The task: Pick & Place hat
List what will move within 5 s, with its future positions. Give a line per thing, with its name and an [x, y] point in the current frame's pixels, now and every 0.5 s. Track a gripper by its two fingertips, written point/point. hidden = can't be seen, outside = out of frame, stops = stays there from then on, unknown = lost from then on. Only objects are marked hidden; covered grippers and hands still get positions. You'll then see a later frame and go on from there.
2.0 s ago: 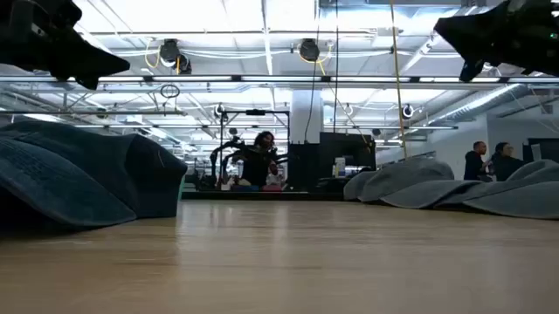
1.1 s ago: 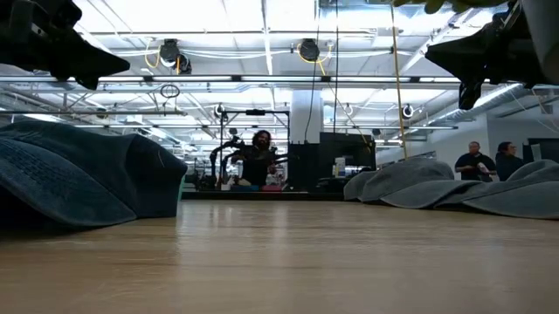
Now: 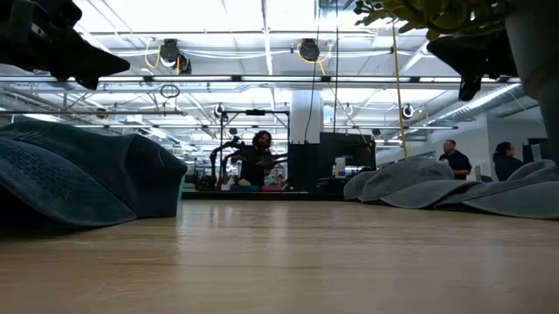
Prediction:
gray baseball cap: [517, 190] [517, 190] [517, 190] [517, 190] [517, 192] [517, 192] [516, 182] [513, 165] [512, 160] [514, 160] [495, 123]
gray baseball cap: [420, 183] [420, 183] [420, 183] [420, 183] [420, 183] [421, 183] [420, 181] [417, 179] [417, 179] [418, 179] [418, 166]
robot's right gripper: [429, 67]/[427, 70] [418, 62]/[411, 78] [518, 147]/[505, 148] [554, 185]/[540, 182] [551, 192]/[538, 189] [553, 190]/[552, 190] outside [549, 153]/[549, 153] [551, 152]/[551, 152] [557, 150]/[557, 150] [518, 99]/[518, 99]

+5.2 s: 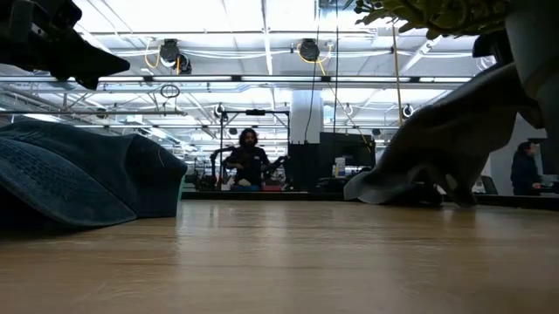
gray baseball cap: [488, 108] [487, 94] [479, 82] [445, 75] [399, 71] [354, 68] [349, 65] [347, 59] [345, 56] [343, 55] [336, 51]
gray baseball cap: [418, 161] [422, 161] [425, 175] [426, 184] stops
robot's left gripper: [131, 67]/[129, 66] [131, 67]/[129, 66] [131, 67]/[129, 66] [131, 67]/[129, 66] [131, 67]/[129, 66] [131, 67]/[129, 66] [131, 67]/[129, 66] [131, 64]/[130, 63] [128, 31]/[126, 28] [134, 37]/[133, 34] [155, 41]/[155, 38]
robot's right gripper: [510, 84]/[510, 84] [512, 67]/[512, 67] [513, 44]/[513, 44] [495, 37]/[495, 37] [433, 29]/[433, 29] [372, 63]/[372, 63] [363, 69]/[363, 69] [357, 60]/[357, 60] [357, 60]/[357, 60] [354, 60]/[354, 60] [350, 59]/[350, 59]

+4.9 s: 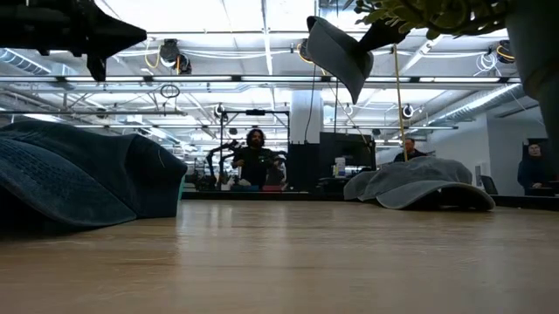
gray baseball cap: [341, 54] [320, 40] [318, 29] [314, 25] [306, 37] [299, 50] [294, 46] [293, 44] [293, 44] [252, 79] [223, 76]
robot's left gripper: [150, 37]/[150, 35] [183, 23]/outside [254, 3]/outside [284, 16]/outside [282, 6]/outside [279, 23]/outside [276, 40]/[277, 9] [278, 22]/[277, 13] [275, 20]/[275, 17] [266, 25]/[266, 23] [233, 25]/[234, 22]
robot's right gripper: [353, 60]/[354, 60] [348, 33]/[348, 33] [342, 25]/[342, 25] [340, 15]/[339, 15] [331, 38]/[331, 38] [324, 73]/[324, 73] [318, 60]/[318, 60] [318, 60]/[318, 60] [319, 63]/[318, 58] [330, 58]/[333, 49] [364, 20]/[365, 24]

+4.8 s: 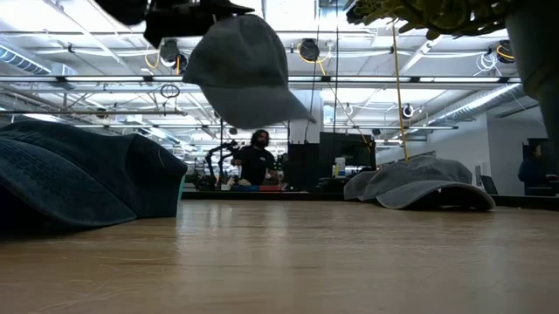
gray baseball cap: [243, 72] [192, 81] [141, 90] [126, 91] [127, 90] [124, 90] [120, 91] [114, 98] [111, 102] [114, 103] [130, 109]
robot's left gripper: [253, 14]/[252, 12] [204, 31]/[204, 30] [164, 51]/[164, 51] [147, 53]/[147, 54] [149, 53]/[149, 53] [148, 53]/[148, 54] [143, 55]/[142, 56] [138, 69]/[137, 70] [138, 69]/[137, 70] [133, 70]/[131, 70] [156, 71]/[155, 71]
robot's right gripper: [349, 26]/[350, 30] [378, 3]/[375, 13] [398, 7]/[398, 18] outside/[415, 6] [414, 23]/[420, 35] [422, 44]/[430, 54] [424, 63]/[432, 70] [422, 82]/[430, 86] [419, 90]/[427, 95] stops

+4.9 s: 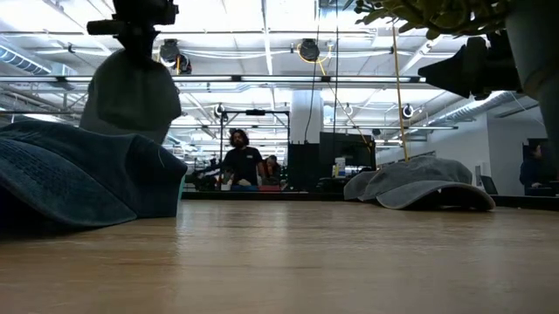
gray baseball cap: [130, 105] [131, 127] [138, 135] [133, 143] hidden hidden hidden hidden hidden hidden hidden
robot's left gripper: [150, 70]/[149, 70] [150, 97]/[149, 97] [155, 102]/[152, 103] [151, 103]/[148, 105] [161, 98]/[157, 105] [141, 122]/[144, 127] [135, 166]/[135, 166] [134, 171]/[135, 171] [138, 169]/[140, 170] [135, 176]/[137, 177] [149, 164]/[151, 165]

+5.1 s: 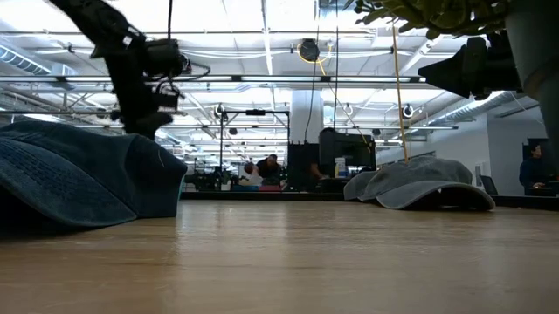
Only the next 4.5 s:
gray baseball cap: [426, 184] [426, 184] [426, 184] [426, 184] [426, 184] [426, 184] [426, 184] [426, 184] [433, 184] [437, 182]
robot's left gripper: [155, 154]/[157, 155] [211, 56]/[211, 54] [202, 17]/[201, 15] stops
robot's right gripper: [418, 94]/[426, 99] [418, 94]/[426, 99] [420, 82]/[423, 97] [421, 75]/[422, 99] [416, 78]/[419, 99] [432, 132]/[429, 130] [422, 160]/[421, 157] [416, 172]/[416, 172] [431, 172]/[430, 173] [434, 172]/[433, 172]

